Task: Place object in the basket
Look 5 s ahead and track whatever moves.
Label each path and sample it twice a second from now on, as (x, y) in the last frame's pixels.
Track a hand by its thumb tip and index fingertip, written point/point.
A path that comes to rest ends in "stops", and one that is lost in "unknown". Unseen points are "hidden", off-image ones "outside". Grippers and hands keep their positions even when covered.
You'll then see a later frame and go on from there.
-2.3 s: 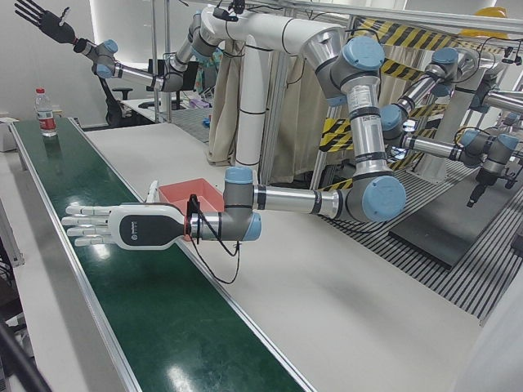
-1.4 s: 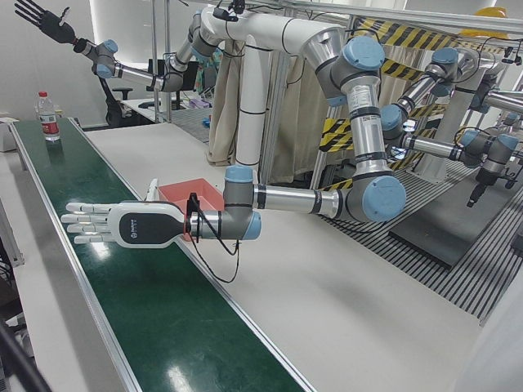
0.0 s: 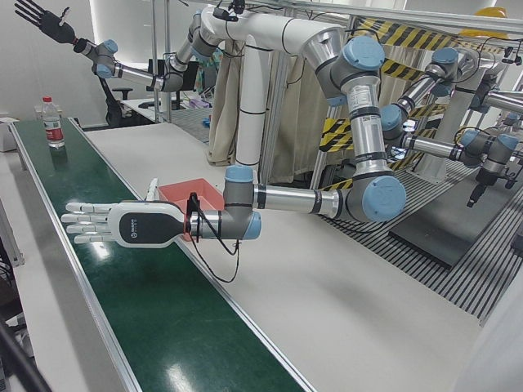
clear plastic bottle with red cap and label: (52, 124) (54, 126) (56, 129) (58, 131) (60, 133) (61, 135) (64, 138) (66, 141) (68, 144) (70, 147) (72, 150)

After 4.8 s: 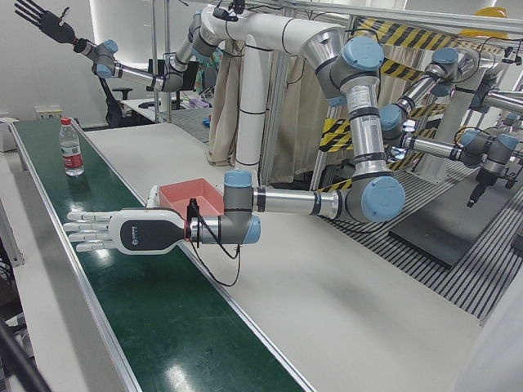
clear plastic bottle with red cap and label: (71, 149) (73, 152) (76, 155) (78, 158) (81, 162) (83, 165) (86, 169) (88, 173) (91, 177) (94, 181) (97, 185)
right white robot hand: (155, 187)/(68, 216) (155, 187)/(68, 216) (155, 187)/(68, 216) (155, 187)/(68, 216) (155, 189)/(69, 216) (155, 189)/(70, 216) (154, 189)/(70, 215) (151, 187)/(68, 212) (148, 184)/(65, 207) (144, 180)/(62, 202) (140, 176)/(60, 196)

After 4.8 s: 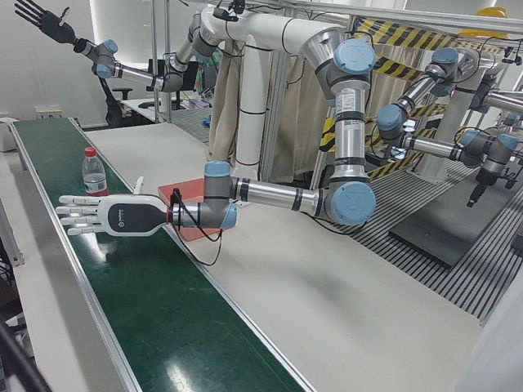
clear plastic bottle with red cap and label: (96, 183) (99, 188) (104, 192) (110, 194) (116, 197) (123, 176) (133, 151) (155, 144) (175, 140) (175, 162) (175, 185)
right white robot hand: (141, 178)/(60, 199) (139, 173)/(59, 190) (135, 173)/(64, 186) (130, 178)/(74, 187) (126, 182)/(85, 187) (131, 162)/(94, 164) (139, 138)/(103, 138) (162, 131)/(129, 130) (182, 124)/(152, 124) (187, 127)/(151, 129) (192, 130)/(150, 134)

